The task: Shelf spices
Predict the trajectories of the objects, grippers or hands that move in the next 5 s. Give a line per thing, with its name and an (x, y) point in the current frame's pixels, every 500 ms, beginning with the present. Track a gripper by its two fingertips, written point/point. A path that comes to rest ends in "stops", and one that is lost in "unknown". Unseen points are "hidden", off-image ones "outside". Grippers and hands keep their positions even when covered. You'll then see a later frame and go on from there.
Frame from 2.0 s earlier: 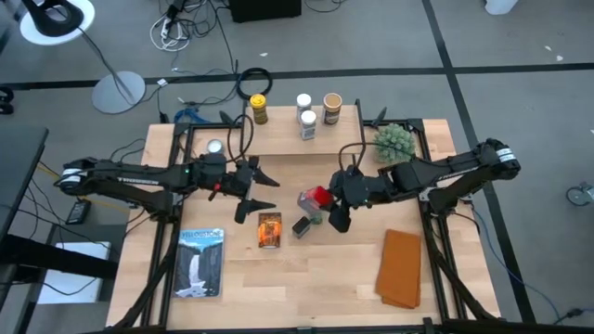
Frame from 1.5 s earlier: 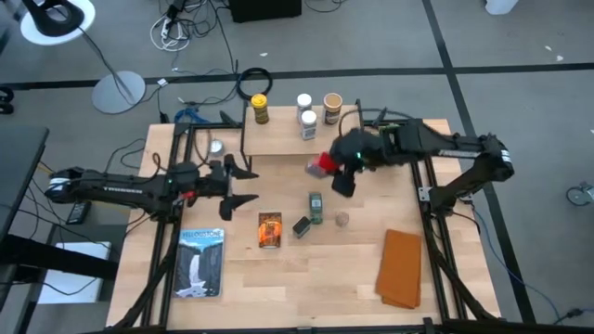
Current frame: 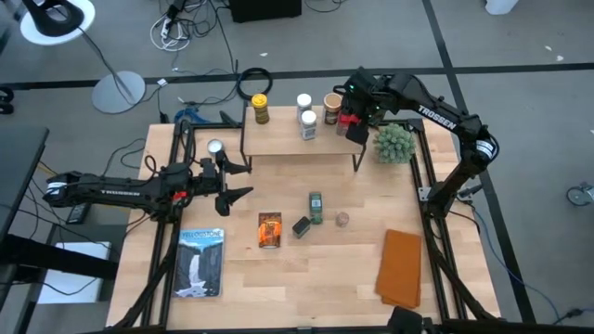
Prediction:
robot's right gripper: (350, 130)/(356, 114) (346, 120)/(353, 104) (347, 98)/(351, 93) (340, 103)/(340, 103) (339, 103)/(339, 103) (339, 122)/(339, 122) (317, 151)/(317, 151) (311, 151)/(311, 151) (304, 143)/(304, 143) (314, 139)/(314, 139) (318, 131)/(318, 131)

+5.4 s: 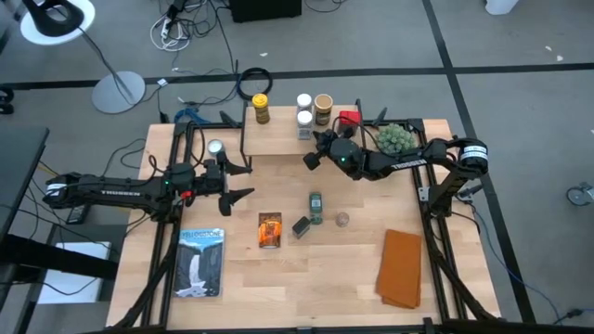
robot's right gripper: (313, 132)/(313, 132) (316, 131)/(316, 131) (339, 129)/(339, 129) (340, 166)/(340, 166) (329, 194)/(329, 194) (315, 204)/(315, 203) (308, 220)/(307, 209) (307, 227)/(298, 211) (306, 232)/(297, 221) (305, 228)/(300, 222) (323, 180)/(320, 172)

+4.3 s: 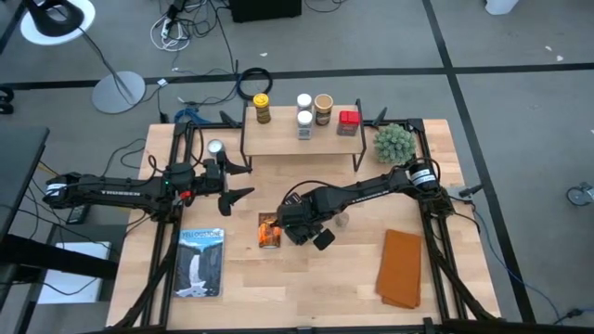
robot's right gripper: (304, 230)/(299, 224) (312, 209)/(308, 202) (335, 149)/(335, 141) (350, 139)/(350, 131) (351, 142)/(351, 131) (355, 136)/(356, 125) (364, 142)/(364, 141) (363, 177)/(363, 177) (334, 225)/(334, 225) (323, 234)/(323, 234) (327, 230)/(327, 230)

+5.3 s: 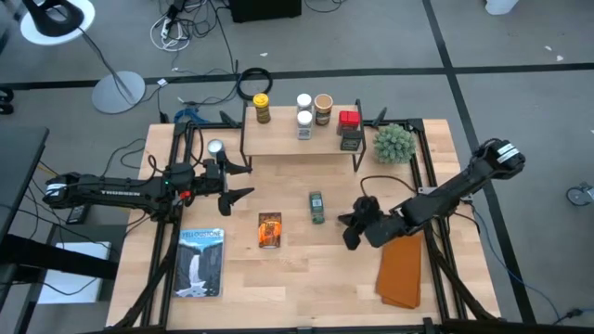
robot's right gripper: (339, 219)/(339, 219) (358, 218)/(358, 218) (347, 222)/(349, 221) (339, 215)/(350, 212) (339, 222)/(351, 218) (338, 215)/(347, 211) (338, 215)/(344, 212) (337, 216)/(344, 212) (330, 196)/(337, 191) (327, 202)/(334, 198) (326, 204)/(336, 197)

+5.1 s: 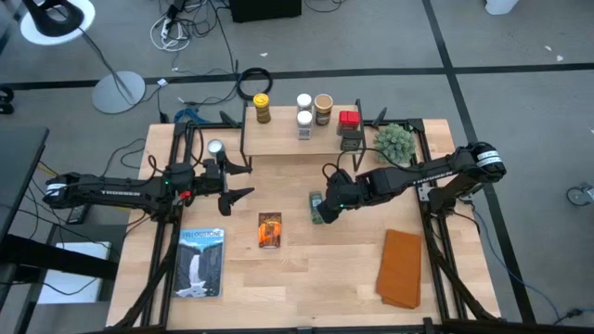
robot's right gripper: (326, 204)/(336, 197) (317, 208)/(334, 198) (327, 202)/(346, 195) (327, 211)/(343, 202) (329, 207)/(338, 203) (328, 204)/(336, 197) (320, 167)/(325, 158) (325, 141)/(330, 132) (320, 139)/(326, 130) stops

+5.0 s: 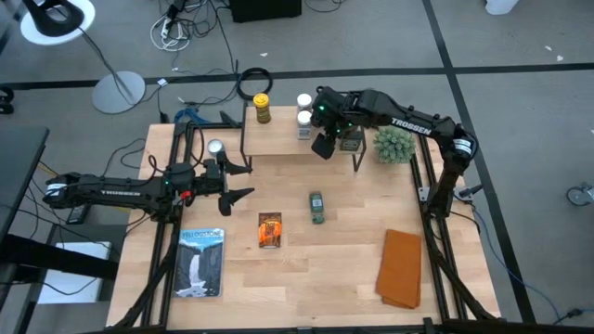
robot's left gripper: (252, 170)/(255, 188) (252, 170)/(254, 188) (253, 170)/(255, 188) (252, 170)/(254, 188) (253, 174)/(254, 191) (263, 183)/(264, 201) (270, 194)/(271, 211) (269, 194)/(271, 212) (282, 203)/(283, 221) (303, 195)/(302, 214) (313, 188)/(310, 201)
robot's right gripper: (318, 143)/(325, 132) (317, 142)/(325, 129) (322, 155)/(331, 142) (321, 184)/(327, 168) (325, 220)/(333, 207) (330, 229)/(341, 220) (327, 237)/(336, 229) (327, 242)/(336, 234) (320, 248)/(332, 238) stops

